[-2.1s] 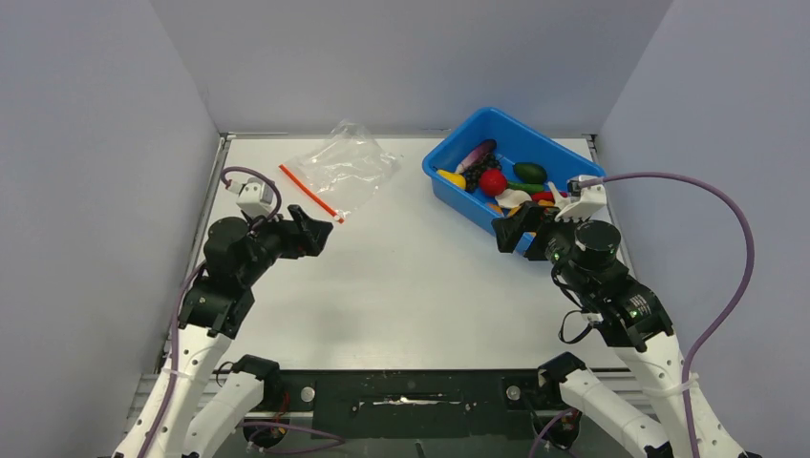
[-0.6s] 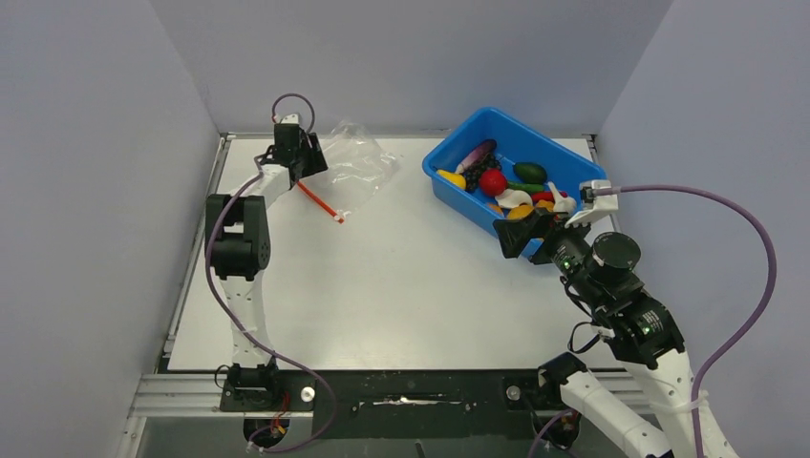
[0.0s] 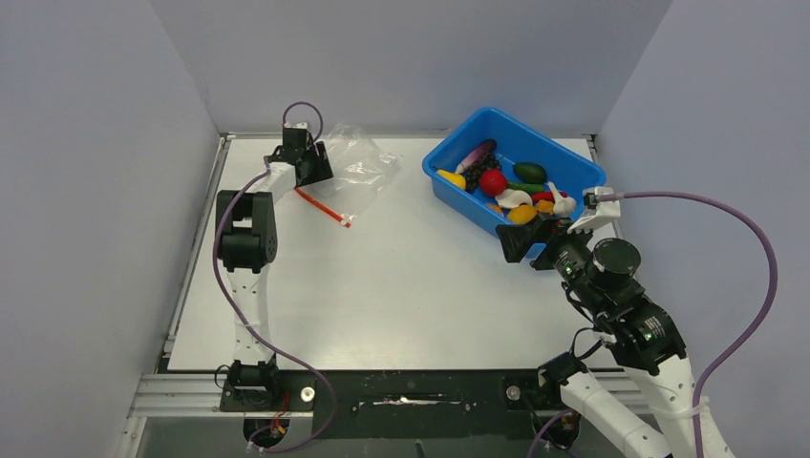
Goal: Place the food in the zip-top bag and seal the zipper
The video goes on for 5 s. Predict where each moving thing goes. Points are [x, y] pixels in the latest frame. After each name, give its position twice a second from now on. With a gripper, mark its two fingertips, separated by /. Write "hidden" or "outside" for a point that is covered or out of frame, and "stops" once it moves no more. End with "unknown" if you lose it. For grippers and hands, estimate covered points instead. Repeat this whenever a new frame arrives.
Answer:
clear zip-top bag with orange zipper: [346, 176] [356, 197] [368, 226] [368, 226] [368, 226] [367, 224] [363, 216] [363, 216] [363, 214] [367, 212] [376, 213]
robot's left gripper: [315, 180]/[331, 175] [326, 217]/[342, 211] [354, 248]/[368, 243] [377, 258]/[393, 266] [364, 247]/[373, 265] [367, 250]/[373, 267] [372, 258]/[372, 258] [365, 241]/[373, 264] [353, 238]/[358, 262] [363, 252]/[363, 252] [376, 236]/[376, 236]
robot's right gripper: [497, 226]/[532, 227] [496, 228]/[531, 229] [497, 233]/[531, 235] [498, 235]/[532, 236] [498, 236]/[533, 237] [500, 237]/[535, 240] [500, 238]/[534, 241] [499, 238]/[533, 241] [499, 239]/[533, 242] [499, 240]/[534, 244] [486, 247]/[516, 253]

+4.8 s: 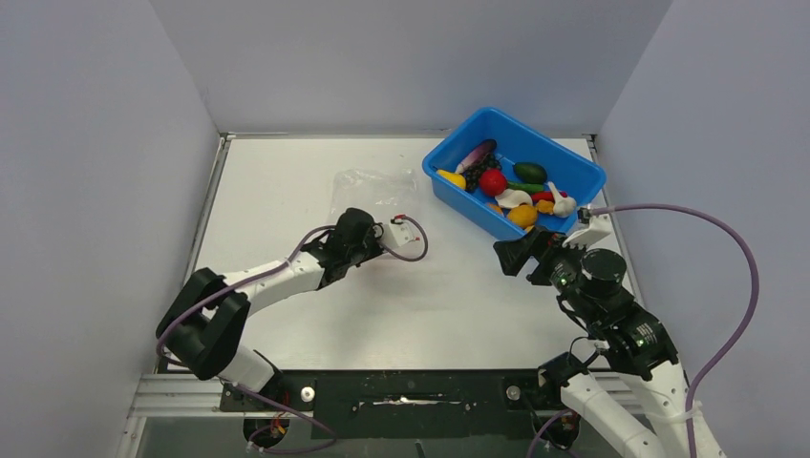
clear zip-top bag with orange zipper: [373, 213] [381, 215] [391, 215] [384, 224] [382, 224] [383, 224] [390, 228] [406, 233] [406, 232] [402, 226] [386, 214]
robot's left gripper: [369, 240]/[369, 240] [383, 236]/[383, 236] [391, 234]/[391, 234] [395, 234]/[395, 234] [394, 240]/[394, 240] [394, 240]/[394, 240] [387, 240]/[387, 240] [367, 235]/[370, 235] [375, 223]/[393, 232] [377, 231]/[377, 231] [337, 200]/[337, 200]
robot's right gripper: [495, 244]/[528, 249] [478, 240]/[498, 246] [430, 246]/[444, 247] [404, 236]/[415, 236] [404, 234]/[416, 234] [397, 239]/[408, 238] [409, 239]/[409, 239] [429, 237]/[429, 237] [410, 238]/[410, 238] [409, 236]/[409, 236] [428, 239]/[428, 239]

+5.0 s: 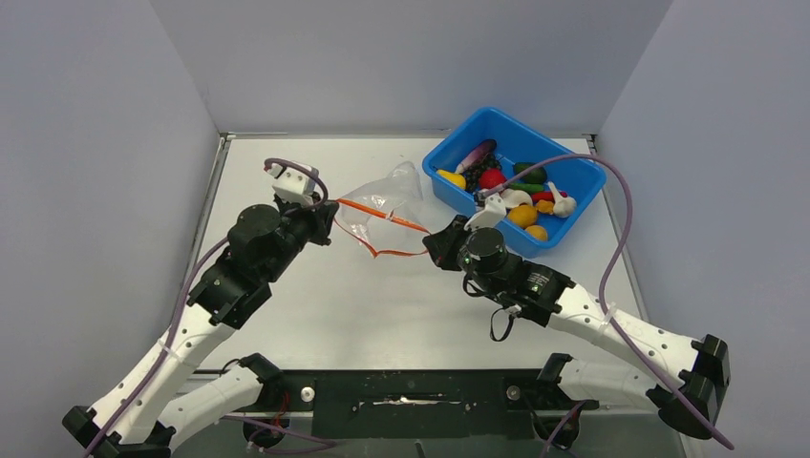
clear zip-top bag with orange zipper: [385, 214] [378, 245] [375, 261] [373, 257] [370, 251] [371, 251] [372, 251] [372, 251] [369, 249] [371, 239] [374, 237]
red pomegranate: [492, 182] [492, 182] [492, 182] [492, 182] [492, 182] [492, 182] [491, 183] [500, 175] [515, 170] [492, 189] [430, 226]
robot's left gripper: [336, 203]/[336, 203] [343, 244]/[343, 244] [352, 251]/[352, 251] [356, 254]/[356, 254] [353, 252]/[353, 252] [352, 252]/[352, 252] [355, 254]/[355, 254] [355, 254]/[355, 254] [355, 253]/[355, 253] [360, 237]/[360, 237] [366, 233]/[366, 233]
robot's right gripper: [427, 241]/[427, 241] [415, 251]/[425, 251] [463, 201]/[488, 202] [494, 176]/[530, 179] [484, 165]/[516, 166] [476, 184]/[506, 185] [482, 185]/[501, 187] [492, 178]/[512, 180] [509, 178]/[531, 181] [483, 200]/[506, 200] [419, 241]/[436, 235]

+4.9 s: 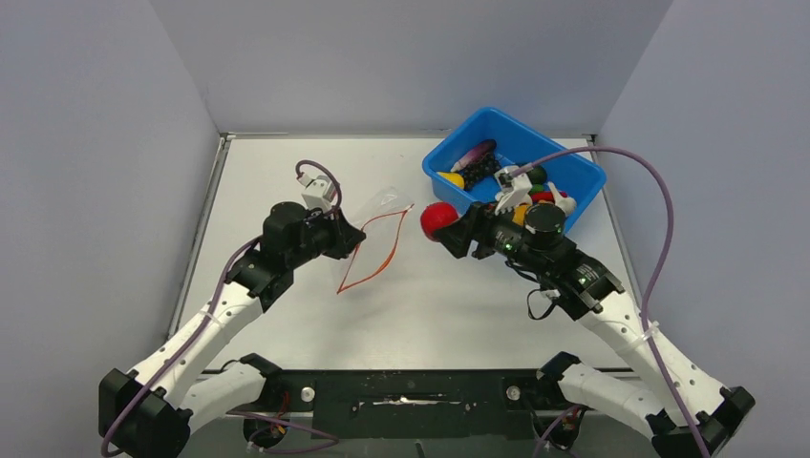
clear zip-top bag with orange zipper: [373, 237] [379, 238] [380, 236] [380, 238] [379, 246] [377, 252] [373, 255] stops
red pomegranate: [439, 221] [390, 245] [391, 242] [384, 245] [366, 259] [350, 268] [346, 260] [346, 254] stops
robot's left gripper: [364, 234]/[364, 234] [372, 236]/[372, 236] [375, 234]/[375, 234] [378, 233]/[378, 233] [380, 233]/[380, 233] [374, 238]/[374, 238] [364, 247]/[364, 247] [361, 253]/[361, 253] stops
robot's right gripper: [435, 233]/[452, 228] [389, 255]/[408, 248] [392, 248]/[411, 243] [385, 252]/[404, 250] [381, 248]/[403, 248] [390, 252]/[417, 246] [438, 201]/[466, 197] [508, 181]/[523, 181] [541, 186]/[551, 184] [551, 181]/[563, 178] [544, 188]/[557, 185]

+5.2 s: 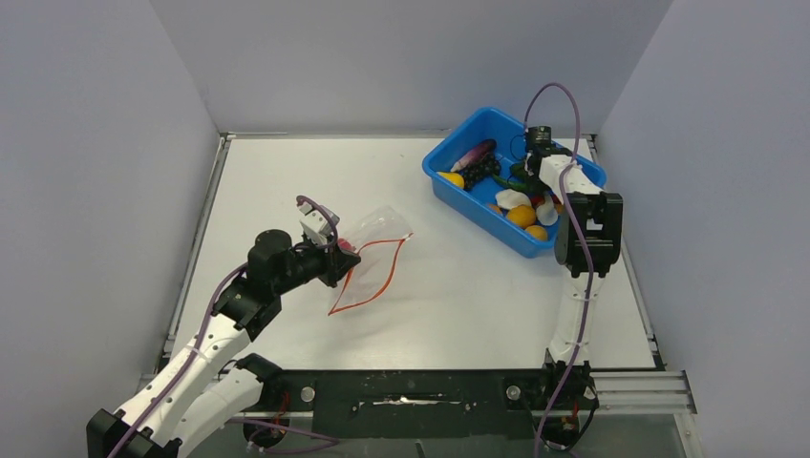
clear zip-top bag with orange zipper: [368, 258] [368, 258] [367, 258] [367, 258] [371, 256] [374, 247] [385, 251] stops
red pomegranate: [343, 251] [343, 251] [342, 251] [342, 251] [345, 254] [352, 263] [372, 272] stops
white garlic bulb: [547, 210] [545, 210] [543, 207] [535, 195] [515, 206] [449, 222] [399, 234] [390, 254] [384, 264] stops
robot's left gripper: [360, 257]/[360, 257] [359, 257]/[359, 257] [358, 256]/[358, 256] [357, 256]/[357, 256] [363, 249]/[363, 249] [371, 232]/[371, 232] [378, 229]/[378, 229] [381, 232]/[381, 232] [378, 234]/[378, 234] [373, 244]/[373, 244] [367, 246]/[367, 246]
robot's right gripper: [543, 192]/[556, 189] [545, 196]/[551, 195] [547, 191]/[547, 191] [538, 167]/[539, 167] [510, 165]/[511, 165] [445, 192]/[446, 192] [395, 201]/[396, 201] [395, 215]/[397, 214] [397, 227]/[415, 219] [447, 193]/[470, 187] [495, 187]/[521, 185]

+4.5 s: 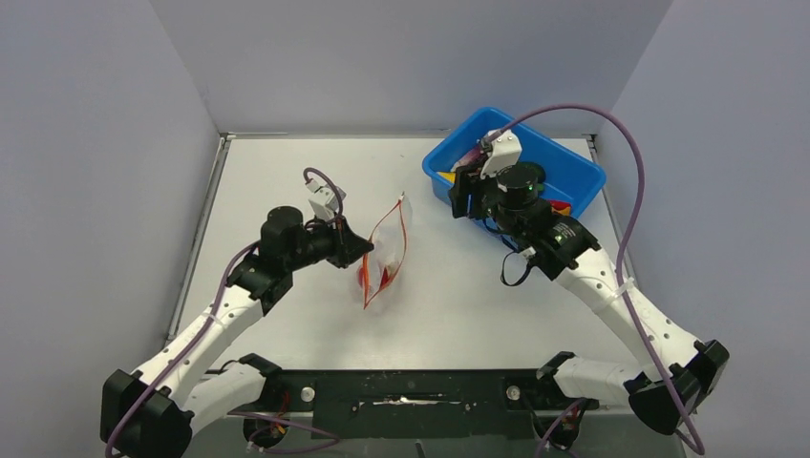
clear zip-top bag with orange zipper: [383, 253] [382, 256] [380, 258] [379, 259] [379, 259] [378, 259] [378, 259] [377, 258] [377, 255] [377, 251] [366, 230]
red pomegranate: [373, 275] [373, 274] [373, 272] [373, 272] [373, 272] [373, 272] [373, 272] [371, 272] [370, 271] [370, 268] [356, 254]
white garlic bulb: [378, 266] [378, 262] [378, 259] [378, 256] [378, 256] [378, 256] [378, 255] [377, 254] [376, 253] [375, 251] [362, 239]
bunch of dark grapes: [480, 171] [480, 171] [480, 171] [480, 171] [480, 171] [479, 171] [480, 172] [487, 172] [500, 165] [509, 150] [486, 152]
robot's left gripper: [373, 245]/[373, 245] [367, 247]/[367, 247] [366, 252]/[366, 252] [366, 252]/[366, 252] [365, 252]/[365, 252] [365, 252]/[365, 252] [365, 252]/[365, 252] [363, 250]/[363, 250] [361, 248]/[361, 248] [362, 245]/[362, 245] [347, 208]/[347, 208]
robot's right gripper: [452, 192]/[475, 187] [498, 185]/[524, 184] [508, 174]/[525, 176] [486, 162]/[506, 172] [478, 161]/[500, 173] [480, 162]/[496, 170] [484, 163]/[490, 166] [495, 157]/[497, 158] [504, 155]/[506, 156] [517, 137]/[519, 137] [491, 141]/[493, 141]

